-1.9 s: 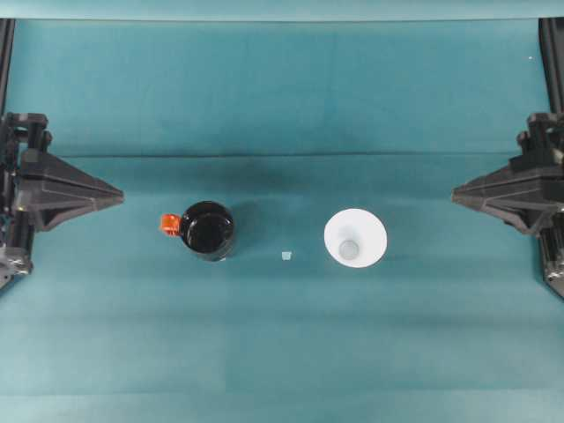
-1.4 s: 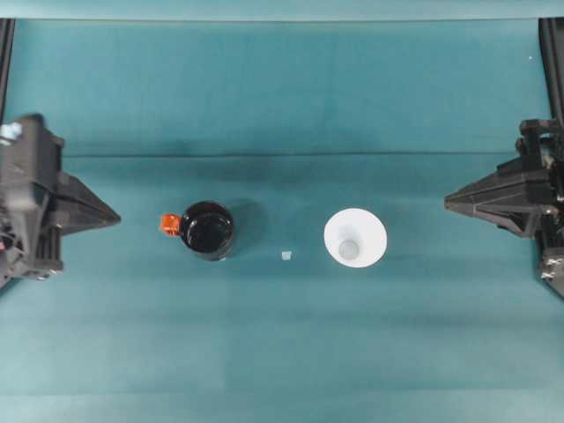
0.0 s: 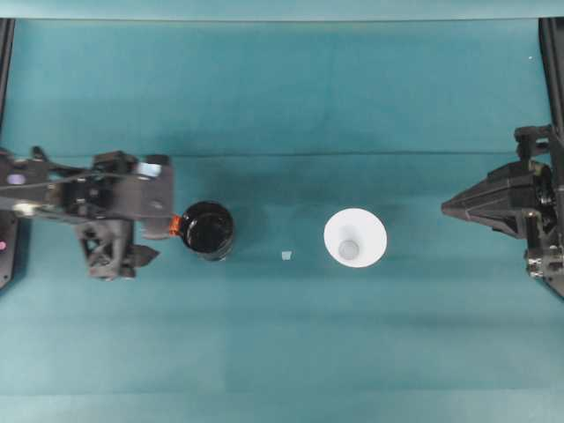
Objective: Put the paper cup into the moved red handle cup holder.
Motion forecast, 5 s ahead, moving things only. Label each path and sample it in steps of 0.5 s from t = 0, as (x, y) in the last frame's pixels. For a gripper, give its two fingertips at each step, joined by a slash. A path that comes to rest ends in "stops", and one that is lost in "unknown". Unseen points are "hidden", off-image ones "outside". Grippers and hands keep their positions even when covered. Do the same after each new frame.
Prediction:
black cup holder with red handle: (204, 230) (204, 230) (204, 230) (221, 222) (252, 230) (279, 248) (281, 246) (281, 244) stops
robot's left gripper: (162, 206)/(159, 260) (186, 204)/(181, 257) (188, 222)/(186, 238) (193, 220)/(192, 234) (249, 228)/(247, 243) (258, 241)/(256, 256) (261, 242)/(259, 257) (268, 215)/(263, 269) (258, 210)/(253, 264) (219, 206)/(212, 262) (207, 206)/(199, 262)
robot's right gripper: (447, 206)/(447, 206) (448, 208)/(448, 207) (448, 208)/(448, 207) (448, 207)/(448, 207) (448, 205)/(448, 205) (449, 205)/(449, 204) (449, 204)/(449, 204) (448, 204)/(448, 204) (447, 208)/(447, 207) (419, 214)/(422, 201) (363, 236)/(379, 177)

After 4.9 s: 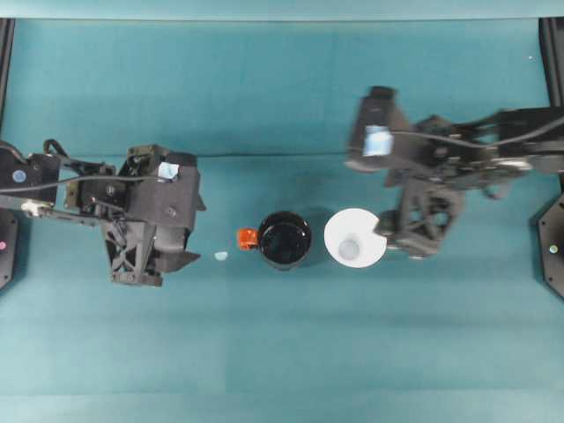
white paper cup: (355, 238) (355, 238) (353, 235) (348, 227) (343, 219) (301, 213) (286, 222) (288, 231) (289, 237) (288, 240) (291, 236)
robot's right gripper: (373, 237)/(389, 178) (349, 243)/(366, 188) (345, 240)/(362, 189) (356, 220)/(356, 218) (360, 208)/(360, 208) (304, 186)/(304, 186) (286, 193)/(286, 193) (295, 208)/(295, 208) (293, 215)/(293, 215) (292, 217)/(292, 217) (287, 230)/(292, 214)

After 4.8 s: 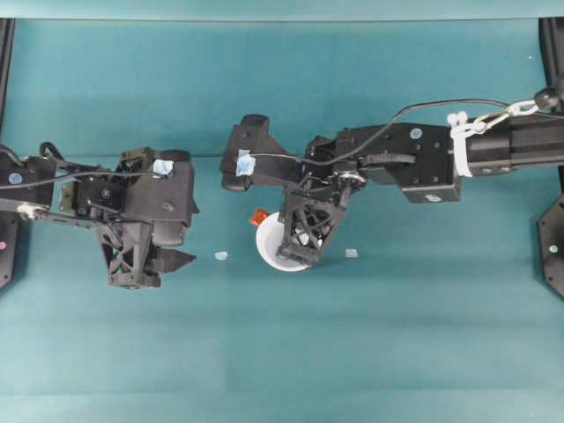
white paper cup: (286, 241) (296, 230) stops
robot's left gripper: (202, 209)/(197, 264) (202, 209)/(197, 264) (199, 210)/(194, 265) (197, 210)/(192, 265) (194, 209)/(190, 264) (193, 209)/(188, 264) (188, 204)/(184, 260) (183, 200)/(178, 258) stops
robot's right gripper: (291, 221)/(292, 219) (273, 246)/(290, 192) (260, 238)/(277, 183) (278, 238)/(294, 180) (284, 215)/(299, 152) (316, 208)/(325, 147) (337, 203)/(345, 139) (358, 197)/(364, 132) (355, 199)/(362, 134) stops

